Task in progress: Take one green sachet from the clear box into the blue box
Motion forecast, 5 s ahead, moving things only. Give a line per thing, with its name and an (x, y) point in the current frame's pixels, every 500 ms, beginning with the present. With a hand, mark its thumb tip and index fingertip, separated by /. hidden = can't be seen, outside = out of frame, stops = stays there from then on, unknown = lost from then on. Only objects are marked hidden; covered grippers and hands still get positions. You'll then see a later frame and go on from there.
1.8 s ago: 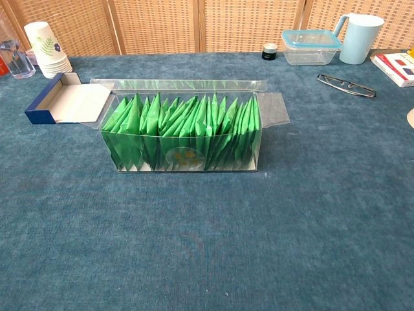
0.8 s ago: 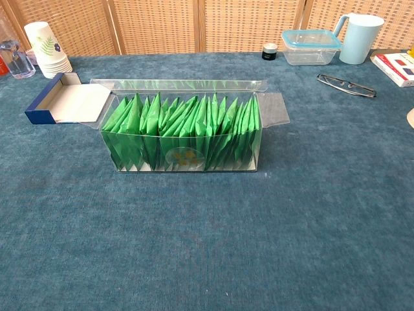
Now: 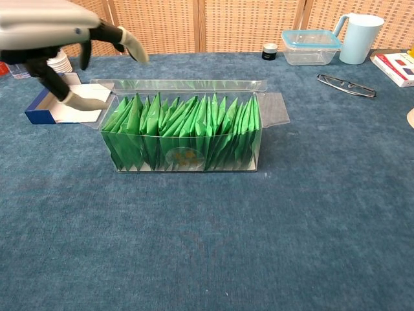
clear plastic box of sachets: (184, 130) (184, 130) (184, 129) (184, 127) (184, 121) (184, 119) (184, 119) (182, 113) (183, 114) (186, 112) (197, 117)
green tea sachet: (202, 132) (202, 132) (202, 132) (202, 132) (202, 132) (202, 134) (202, 133) (201, 126) (210, 124) (212, 121) (226, 125)
left robot hand: (107, 106)/(146, 62) (148, 95)/(177, 71) (163, 91)/(184, 77) (166, 80)/(180, 86) (166, 63)/(176, 75) (169, 58)/(171, 71) (166, 51)/(177, 57) (158, 51)/(160, 64) (162, 47)/(147, 66) (162, 52)/(148, 69) (177, 56)/(162, 75)

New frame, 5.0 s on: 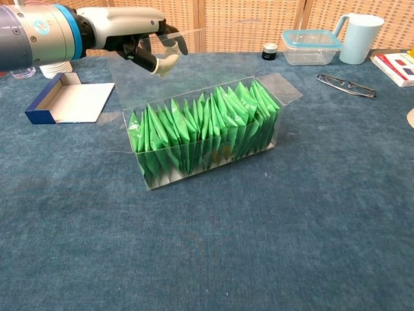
left robot hand: (177, 56)/(162, 75) (172, 54)/(178, 65) (151, 60)/(156, 66) (134, 61)/(140, 62) (139, 29)/(150, 28) (166, 33)/(184, 22) (199, 73)/(221, 58) (208, 91)/(228, 78) (212, 103)/(230, 93) (215, 104)/(228, 95) (219, 102)/(226, 94)

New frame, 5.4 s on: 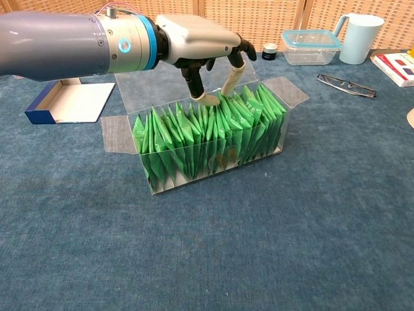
green tea sachet: (232, 128) (233, 128) (233, 128) (233, 126) (233, 107) (219, 52) (165, 4) (95, 31) (91, 84) (98, 108) (98, 108)
left robot hand: (219, 102)/(223, 95) (220, 103)/(226, 95) (220, 104)/(224, 96) (219, 102)/(221, 94) (219, 82)/(219, 73) (206, 45)/(206, 33) outside (73, 15)/(76, 9) (66, 40)/(77, 24) (26, 44)/(46, 30) outside

